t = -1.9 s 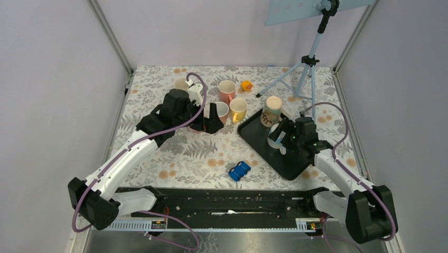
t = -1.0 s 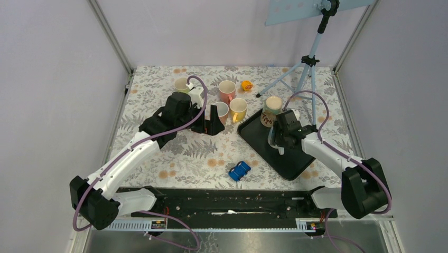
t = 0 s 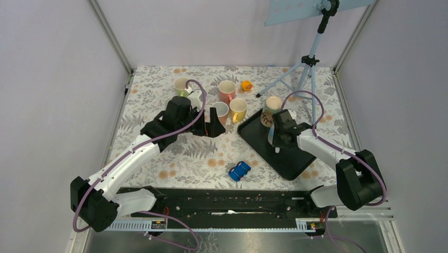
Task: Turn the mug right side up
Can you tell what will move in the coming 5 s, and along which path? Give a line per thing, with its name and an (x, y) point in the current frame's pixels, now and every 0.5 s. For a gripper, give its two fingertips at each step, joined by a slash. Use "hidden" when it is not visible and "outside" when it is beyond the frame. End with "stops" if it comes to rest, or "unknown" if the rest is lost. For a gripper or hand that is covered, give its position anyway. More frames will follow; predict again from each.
blue and white mug: (277, 136) (277, 136) (277, 135) (275, 130) (267, 120) (256, 112) (245, 105) (239, 104) (237, 104) stops
robot's left gripper: (208, 127)/(225, 130) (206, 124)/(223, 126) (212, 128)/(227, 128) (219, 133)/(232, 130) (229, 134)/(238, 128) (239, 134)/(244, 128) (240, 134)/(243, 129) (243, 128)/(241, 123) (241, 127)/(238, 120) (238, 122)/(235, 116) (237, 121)/(234, 117)
robot's right gripper: (275, 145)/(281, 145) (276, 144)/(279, 144) (275, 144)/(279, 145) (274, 140)/(278, 141) (265, 129)/(268, 130) (252, 121)/(254, 123) (241, 114)/(243, 115) (236, 114)/(237, 115) stops

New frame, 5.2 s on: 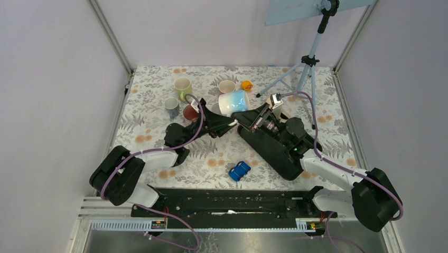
blue and white mug: (233, 103) (233, 103) (234, 107) (230, 114) (219, 117) (197, 120) (177, 125) (175, 127) stops
robot's left gripper: (236, 121)/(234, 118) (234, 121)/(233, 120) (233, 127)/(233, 126) (227, 132)/(229, 132) (218, 135)/(220, 134) (197, 139)/(200, 138) (178, 144)/(181, 142) (173, 142)/(176, 141) (174, 142)/(177, 141) (174, 142)/(177, 141) (164, 142)/(183, 137)
robot's right gripper: (232, 113)/(232, 114) (231, 115)/(231, 116) (231, 121)/(231, 122) (230, 127)/(234, 130) (229, 129)/(239, 134) (236, 133)/(250, 136) (241, 138)/(257, 139) (244, 137)/(260, 138) stops

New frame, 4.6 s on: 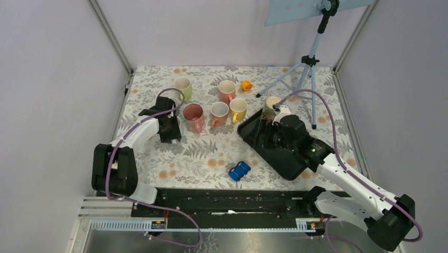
robot's left gripper: (171, 142)/(179, 140) (163, 140)/(182, 135) (163, 123)/(183, 119) (186, 121)/(206, 121) (204, 122)/(223, 126) (211, 121)/(229, 126) (212, 120)/(230, 125) (214, 119)/(232, 125) stops
robot's right gripper: (244, 138)/(261, 138) (245, 138)/(262, 138) (249, 132)/(267, 134) (254, 126)/(273, 129) (263, 114)/(282, 119) (272, 103)/(290, 108) (268, 95)/(284, 98) (266, 94)/(281, 98) (266, 99)/(281, 103) (266, 106)/(281, 111) (266, 114)/(280, 119)

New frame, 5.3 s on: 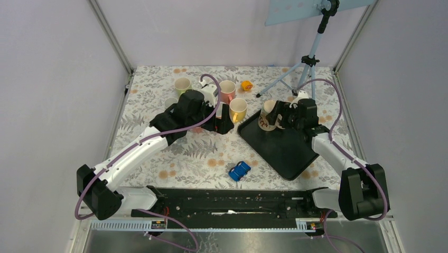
robot's right gripper: (267, 117)/(283, 118) (266, 117)/(283, 115) (263, 123)/(279, 120) (253, 127)/(270, 125) (253, 125)/(269, 124) (258, 128)/(270, 128) (260, 127)/(268, 127) (263, 127)/(267, 127) stops

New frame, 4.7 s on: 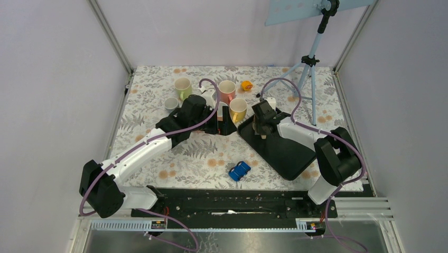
tall beige patterned mug: (262, 119) (262, 119) (264, 120) (261, 116) (256, 110) (248, 110) (239, 112) (241, 111) (243, 109) (243, 116) (242, 119)
robot's left gripper: (219, 126)/(236, 128) (219, 126)/(236, 128) (220, 128)/(236, 129) (222, 131)/(238, 130) (230, 135)/(240, 129) (228, 128)/(233, 122) (229, 125)/(231, 119) (217, 127)/(227, 125) (215, 134)/(230, 139) (223, 124)/(237, 130) (225, 121)/(237, 125)
robot's right gripper: (260, 131)/(269, 131) (263, 131)/(267, 130) (265, 132)/(269, 132) (266, 131)/(270, 131) (255, 125)/(258, 126) (237, 117)/(239, 118) (230, 114)/(231, 115) (230, 114)/(232, 116) (232, 101)/(233, 104) (234, 104)/(234, 107) (232, 104)/(232, 107)

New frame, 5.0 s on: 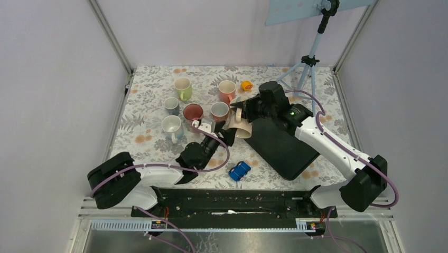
tall beige patterned mug: (242, 119) (240, 120) (239, 120) (235, 120) (223, 126) (209, 134) (206, 140) (206, 143) stops
robot's left gripper: (225, 121)/(237, 125) (231, 120)/(231, 120) (231, 123)/(232, 123) (226, 122)/(227, 123) (212, 123)/(213, 123) (198, 138)/(199, 138) (197, 143)/(198, 143) (197, 144)/(198, 145) (195, 140)/(203, 140) (189, 132)/(209, 133) (196, 113)/(215, 115)
robot's right gripper: (232, 104)/(232, 107) (231, 102)/(231, 105) (231, 95)/(234, 111) (238, 99)/(245, 118) (249, 107)/(260, 122) (255, 113)/(271, 123) (257, 118)/(274, 125) (257, 119)/(275, 125) (256, 119)/(274, 125) (256, 119)/(274, 125) (259, 118)/(277, 122)

